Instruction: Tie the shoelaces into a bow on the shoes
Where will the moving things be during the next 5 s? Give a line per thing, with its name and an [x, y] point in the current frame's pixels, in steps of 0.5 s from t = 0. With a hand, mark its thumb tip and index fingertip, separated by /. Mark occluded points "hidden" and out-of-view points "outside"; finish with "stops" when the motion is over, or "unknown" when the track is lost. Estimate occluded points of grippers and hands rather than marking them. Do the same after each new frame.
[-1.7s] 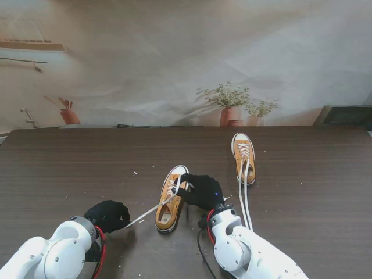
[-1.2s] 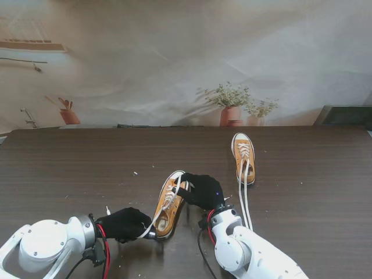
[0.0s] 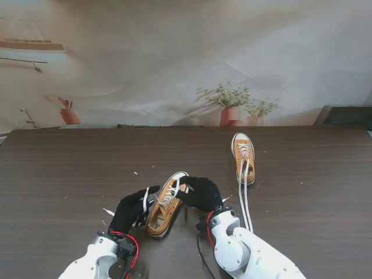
left hand: [152, 199]/[159, 187] [159, 201]/[164, 187] [165, 202]/[169, 187] [167, 204]/[172, 188] [167, 204]/[173, 187] [166, 205]/[172, 186] [166, 208]/[172, 188] [166, 208]/[170, 191] [164, 205]/[167, 189] [162, 202]/[164, 184] [163, 203]/[167, 184]
right hand: [173, 192]/[174, 184] [170, 195]/[172, 188] [168, 198]/[170, 191] [172, 198]/[171, 190] [176, 198]/[171, 189] [178, 192]/[171, 184] [175, 187]/[166, 180] [171, 187]/[160, 180] [167, 191]/[160, 184] [166, 195]/[159, 187] [166, 198]/[162, 189]

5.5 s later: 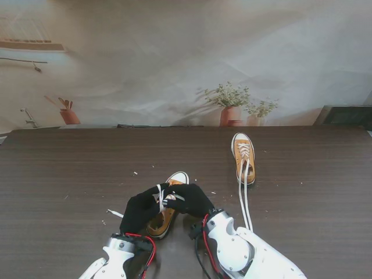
orange canvas sneaker: [167, 205] [167, 205] [167, 205] [167, 205] [167, 205] [167, 205] [167, 205] [167, 205] [167, 203] [165, 200] [164, 196]
white shoelace: [163, 199] [163, 200] [164, 200] [163, 200] [164, 197] [164, 195] [164, 194] [164, 194] stops
left hand: [163, 203]/[169, 185] [163, 207]/[170, 186] [163, 211]/[171, 188] [163, 213]/[172, 189] [163, 208]/[167, 189] [163, 208]/[166, 191] [163, 210]/[166, 193] [163, 210]/[165, 193] [162, 206]/[164, 189] [161, 200]/[163, 183] [160, 193]/[162, 176]
right hand: [164, 202]/[162, 193] [163, 206]/[162, 194] [163, 207]/[162, 193] [164, 204]/[162, 192] [169, 196]/[163, 187] [172, 189]/[165, 180] [173, 182]/[168, 173] [168, 183]/[165, 172] [166, 186]/[163, 174] [167, 188]/[164, 178] [168, 190]/[165, 182]

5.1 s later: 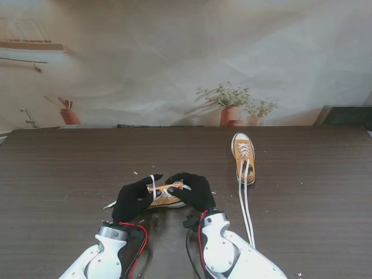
orange canvas sneaker: [164, 196] [166, 206] [167, 210] [167, 210] [167, 210] [167, 210] [167, 210] [167, 210] [166, 209] [168, 211] [172, 211]
white shoelace: [162, 191] [164, 199] [165, 206] [165, 206] [165, 204] [166, 201] [166, 199] [166, 198] [166, 197] [169, 197] [171, 198]
left hand: [160, 192]/[162, 175] [159, 197]/[161, 179] [155, 199]/[157, 181] [153, 200]/[154, 182] [152, 202]/[154, 183] [151, 204]/[153, 185] [151, 206]/[154, 188] [152, 209]/[155, 190] [154, 212]/[157, 192] [159, 215]/[163, 195] [160, 212]/[164, 193]
right hand: [169, 190]/[166, 183] [180, 184]/[175, 176] [190, 196]/[185, 195] [196, 205]/[190, 203] [200, 202]/[192, 191] [204, 198]/[194, 180] [187, 193]/[188, 169] [174, 191]/[182, 166] [167, 187]/[179, 162] [170, 183]/[182, 161] [185, 183]/[185, 163]

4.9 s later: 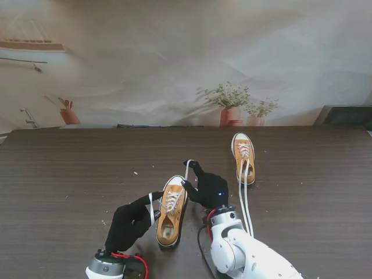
left hand: [159, 213]/[163, 194] [162, 211]/[166, 191] [161, 212]/[165, 193] [161, 212]/[165, 193] [157, 209]/[160, 189] [146, 197]/[147, 180] [157, 193]/[160, 176] [165, 193]/[171, 174] [167, 197]/[173, 181] [166, 200]/[172, 187] [166, 201]/[170, 190]
right hand: [183, 183]/[185, 163] [196, 185]/[188, 166] [185, 179]/[181, 166] [173, 180]/[180, 163] [168, 179]/[170, 170] [171, 184]/[169, 178] [169, 190]/[167, 183] [166, 195]/[167, 185] [164, 201]/[169, 189] [162, 206]/[169, 193] [163, 206]/[170, 194]

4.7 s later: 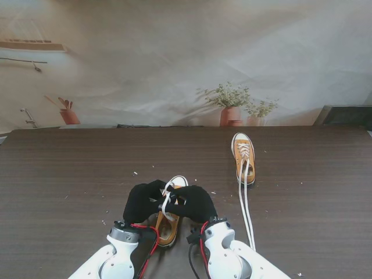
white shoelace: [169, 202] [169, 203] [170, 204] [170, 205] [169, 206] [168, 206] [167, 209] stops
left hand: [166, 200]/[171, 188] [166, 201]/[169, 192] [166, 203]/[167, 196] [165, 203]/[165, 197] [162, 203]/[162, 197] [160, 203]/[160, 197] [155, 209]/[154, 203] [149, 209]/[148, 204] [142, 208]/[140, 203] [135, 208]/[132, 203] [123, 207]/[120, 203]
right hand: [160, 207]/[169, 194] [164, 205]/[171, 195] [168, 203]/[172, 196] [170, 204]/[174, 199] [171, 207]/[175, 201] [172, 209]/[176, 204] [176, 213]/[179, 208] [183, 215]/[186, 210] [191, 216]/[195, 212] [200, 218]/[203, 213] [211, 219]/[214, 214]

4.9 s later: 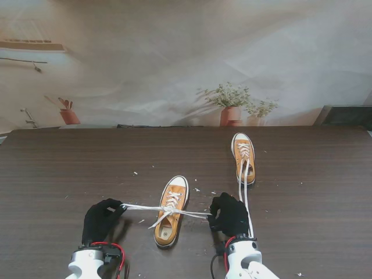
orange canvas sneaker: [171, 212] [171, 212] [171, 212] [171, 212] [171, 212] [171, 212] [171, 212] [171, 212] [171, 191] [171, 170] [167, 155]
white shoelace: [169, 210] [169, 209] [169, 210] [170, 214] [170, 214] [170, 214] [170, 214] [173, 213] [173, 190] [173, 167] [170, 151]
left hand: [125, 208]/[122, 203] [117, 206]/[113, 202] [117, 205]/[109, 186] [108, 200]/[99, 177] [151, 216]/[148, 186] [160, 224]/[167, 194] [166, 227]/[176, 199] [169, 221]/[183, 201] [169, 197]/[182, 178] [170, 174]/[180, 156] [167, 158]/[175, 139]
right hand: [209, 218]/[213, 213] [217, 221]/[221, 217] [212, 220]/[215, 195] [217, 221]/[224, 190] [217, 222]/[225, 192] [218, 224]/[226, 194] [217, 223]/[226, 194] [216, 223]/[223, 196] [214, 223]/[221, 197] [213, 224]/[218, 199] [211, 224]/[216, 201]

